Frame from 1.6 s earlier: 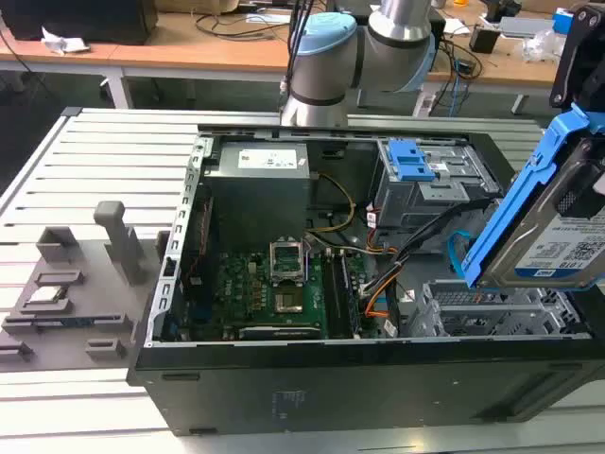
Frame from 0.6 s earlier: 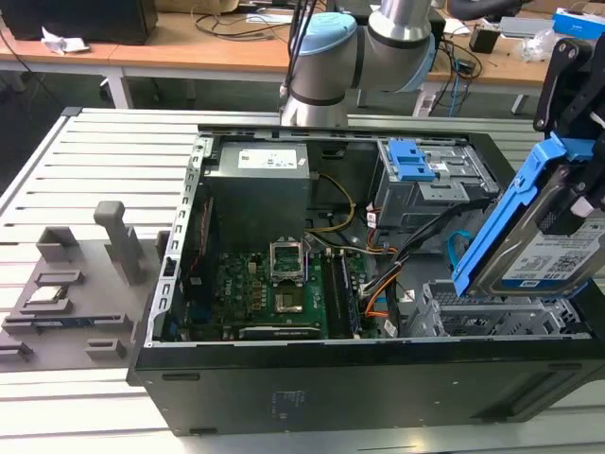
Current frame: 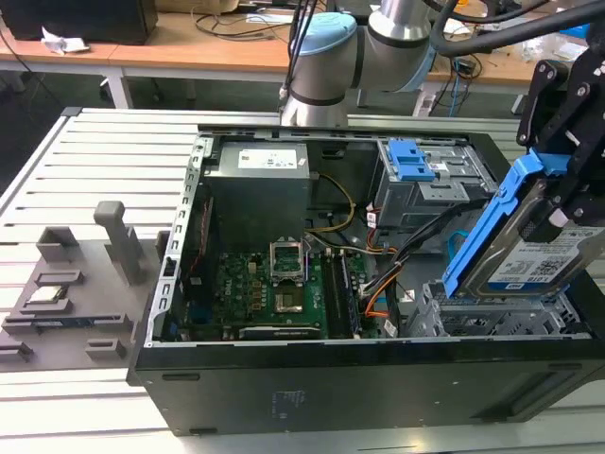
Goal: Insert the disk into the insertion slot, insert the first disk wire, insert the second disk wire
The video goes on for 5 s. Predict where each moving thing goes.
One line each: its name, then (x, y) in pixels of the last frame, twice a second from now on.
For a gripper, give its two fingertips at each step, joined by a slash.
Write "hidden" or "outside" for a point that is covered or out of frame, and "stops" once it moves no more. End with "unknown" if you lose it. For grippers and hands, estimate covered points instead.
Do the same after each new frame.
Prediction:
hard disk in blue caddy: (533, 229) (526, 233) (521, 237) (517, 240) (514, 244) (510, 249) (506, 254) (502, 260) (499, 263) (495, 267) (475, 308)
black two-finger gripper: (536, 238)/(527, 223) (527, 242)/(519, 227) (520, 246)/(513, 232) (517, 250)/(509, 236) (513, 254)/(506, 240) (509, 259)/(502, 245) (505, 265)/(497, 251) (500, 271)/(493, 257) (496, 276)/(489, 262) (493, 281)/(486, 267) (494, 283)/(481, 254)

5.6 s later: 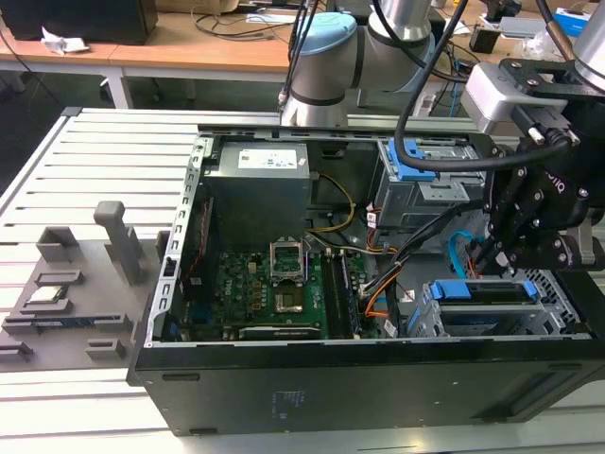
black two-finger gripper: (489, 272)/(483, 260) (488, 271)/(484, 262) (492, 269)/(488, 261) (501, 265)/(495, 255) (510, 260)/(503, 249) (520, 256)/(510, 242) (521, 250)/(510, 237) (508, 242)/(501, 232) (500, 237)/(495, 230) (501, 242)/(494, 228) (500, 248)/(491, 230)

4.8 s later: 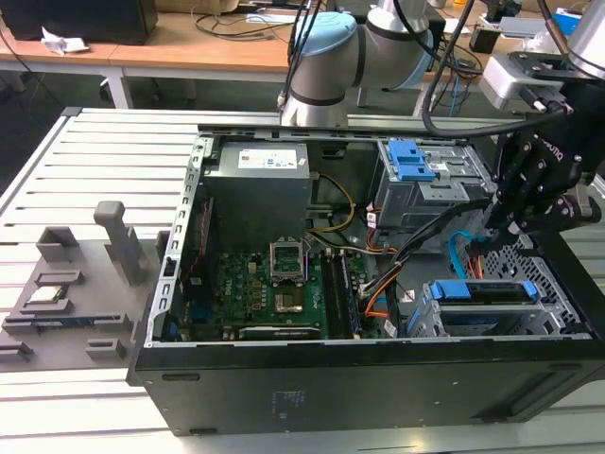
multicoloured power wire with black connector: (481, 255) (481, 255) (481, 255) (481, 255) (481, 255) (482, 257) (484, 260) (486, 263) (488, 266) stops
black two-finger gripper: (502, 245)/(493, 227) (497, 252)/(488, 233) (493, 256)/(485, 238) (492, 255)/(486, 240) (491, 253)/(486, 243) (492, 255)/(488, 247) (495, 262)/(492, 254) (499, 270)/(495, 261) (502, 277)/(499, 268) (506, 284)/(502, 275) (505, 286)/(501, 277)

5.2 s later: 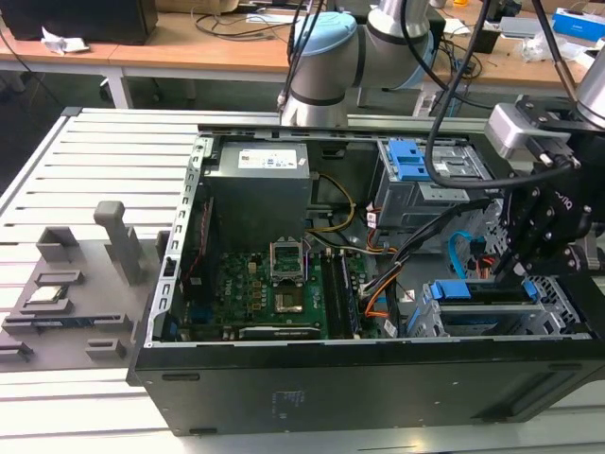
black two-finger gripper: (505, 287)/(501, 278) (504, 288)/(500, 279) (504, 289)/(500, 280) (503, 289)/(499, 281) (509, 281)/(505, 271) (516, 272)/(510, 262) (522, 263)/(515, 252) (528, 254)/(521, 242) (523, 254)/(514, 240) (517, 253)/(508, 238) (511, 252)/(501, 236)

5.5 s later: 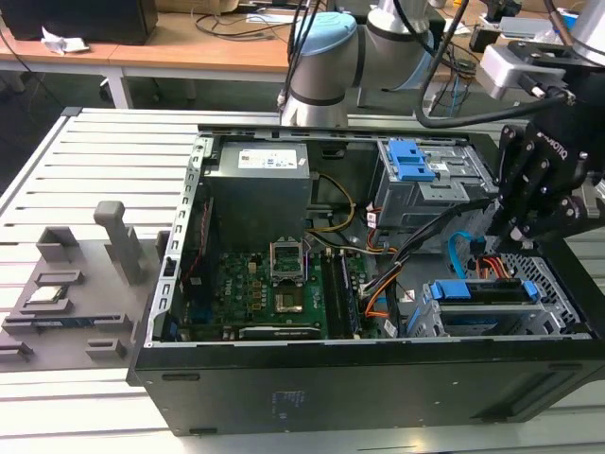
blue SATA data wire: (463, 251) (463, 251) (463, 251) (463, 251) (463, 251) (464, 255) (467, 258) (470, 260) (472, 262) stops
black two-finger gripper: (505, 252)/(494, 234) (482, 255)/(473, 236) (476, 256)/(467, 238) (474, 256)/(467, 240) (472, 254)/(469, 245) (474, 261)/(471, 254) (477, 271)/(473, 263) (481, 277)/(477, 269) (484, 281)/(480, 273) (486, 283)/(483, 276) (486, 286)/(482, 278)

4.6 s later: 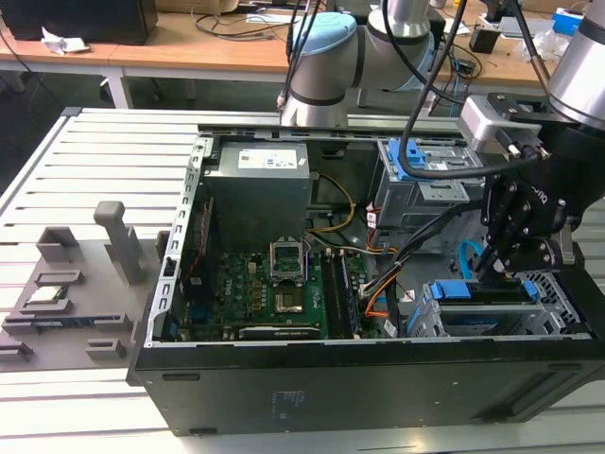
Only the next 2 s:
black two-finger gripper: (487, 284)/(483, 276) (486, 287)/(482, 279) (485, 289)/(481, 281) (490, 278)/(485, 270) (498, 260)/(493, 251)

